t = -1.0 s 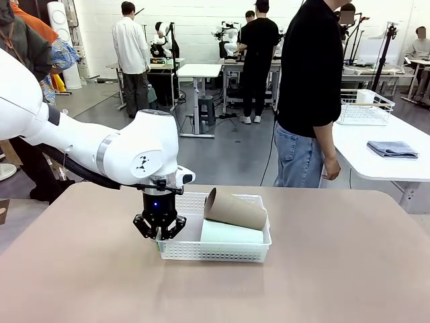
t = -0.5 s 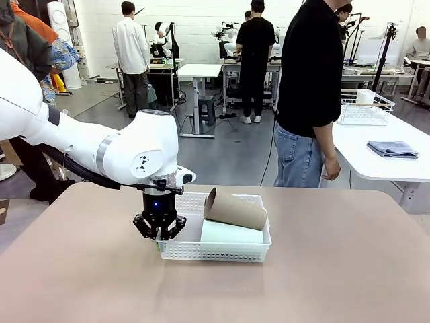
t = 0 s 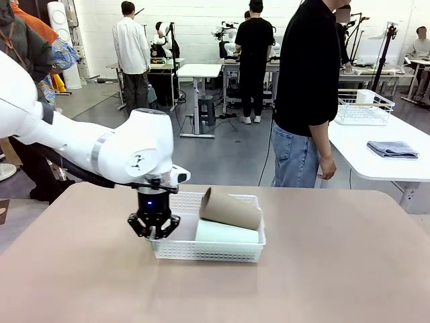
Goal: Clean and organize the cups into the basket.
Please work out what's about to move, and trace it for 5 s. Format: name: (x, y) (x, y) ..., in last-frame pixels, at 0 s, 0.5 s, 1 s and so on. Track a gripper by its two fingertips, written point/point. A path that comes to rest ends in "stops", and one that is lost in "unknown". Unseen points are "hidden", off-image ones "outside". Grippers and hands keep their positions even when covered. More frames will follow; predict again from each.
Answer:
white plastic basket: (209, 229) (140, 233) (82, 236) (77, 236) (77, 237) (76, 239) stops
tan cup: (230, 209) (164, 214) (110, 217) (103, 215) (103, 216) (101, 218) stops
pale mint cup: (226, 238) (155, 244) (96, 247) (91, 245) (91, 247) (91, 249) stops
robot's left gripper: (157, 249)/(155, 249) (67, 251)/(65, 251) (17, 252)/(15, 252) (15, 255)/(13, 255) (15, 257)/(13, 257) (26, 256)/outside (26, 254)/outside (25, 254)/outside (25, 251)/outside (10, 219)/outside outside

